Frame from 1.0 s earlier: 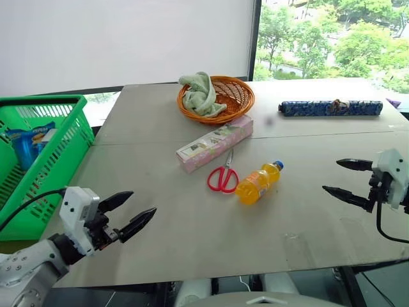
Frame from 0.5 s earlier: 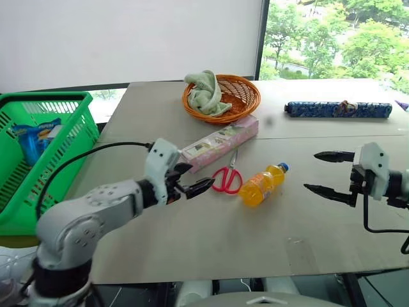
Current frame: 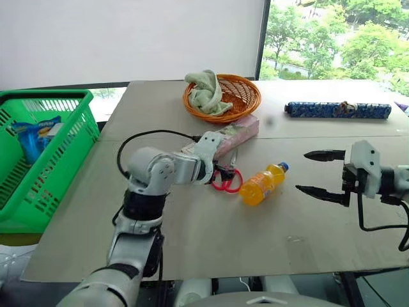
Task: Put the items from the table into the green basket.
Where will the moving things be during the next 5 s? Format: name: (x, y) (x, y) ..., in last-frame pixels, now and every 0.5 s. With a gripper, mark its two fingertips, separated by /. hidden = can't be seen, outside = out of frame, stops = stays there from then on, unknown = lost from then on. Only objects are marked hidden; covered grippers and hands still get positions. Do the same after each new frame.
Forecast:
red-handled scissors: (228, 174) (226, 174) (219, 182) (178, 178) (98, 137) (18, 97) (95, 125) (122, 152) (119, 160) (115, 162) (109, 165)
long pink box: (220, 143) (217, 143) (213, 143) (211, 143) (214, 141) (217, 140) (213, 141) (210, 141) (205, 142) (202, 142) (195, 147)
orange drink bottle: (263, 185) (260, 184) (257, 184) (256, 184) (260, 185) (263, 185) (259, 185) (256, 184) (252, 184) (250, 183) (245, 183)
left gripper: (222, 166)/(236, 174) (223, 160)/(236, 162) (221, 167)/(230, 169) (182, 162)/(189, 165) (92, 122)/(99, 125) (2, 82)/(9, 84) (88, 105)/(95, 101) (126, 103)/(145, 107) (157, 114)/(174, 123) (179, 133)/(195, 146) (180, 146)/(195, 159)
right gripper: (304, 155)/(295, 186) (306, 149)/(298, 181) (305, 146)/(296, 178) (291, 136)/(280, 168) (255, 109)/(243, 144) (219, 82)/(206, 120) (223, 95)/(210, 133) (241, 115)/(230, 149) (268, 127)/(256, 159) (292, 136)/(277, 166) (298, 140)/(283, 169)

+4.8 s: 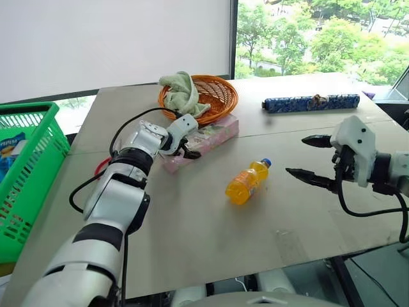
red-handled scissors: (111, 164) (105, 168) (122, 161) (124, 159) (127, 157) (125, 159) (125, 161) (117, 165) (106, 170) (130, 157) (139, 152)
long pink box: (198, 143) (190, 153) (50, 80) hidden hidden (11, 162) (10, 168) (7, 168) (2, 169) (15, 157) (30, 151)
orange drink bottle: (247, 183) (242, 183) (252, 183) (255, 184) (258, 185) (256, 185) (255, 185) (237, 189) (212, 195) (157, 136) (13, 63)
left gripper: (187, 140)/(201, 155) (170, 154)/(186, 165) (38, 104)/(59, 107) (73, 100)/(95, 107) (107, 97)/(130, 107) (175, 144)/(195, 156) (218, 180)/(235, 196) (213, 183)/(230, 198) (198, 190)/(214, 205) (144, 142)/(168, 148) (3, 84)/(28, 86)
right gripper: (301, 140)/(285, 169) (295, 140)/(281, 170) (250, 113)/(240, 149) (242, 104)/(232, 141) (234, 96)/(223, 134) (273, 127)/(264, 162) (310, 164)/(304, 197) (308, 163)/(302, 195) (304, 161)/(297, 193) (272, 133)/(264, 161) (195, 82)/(189, 125)

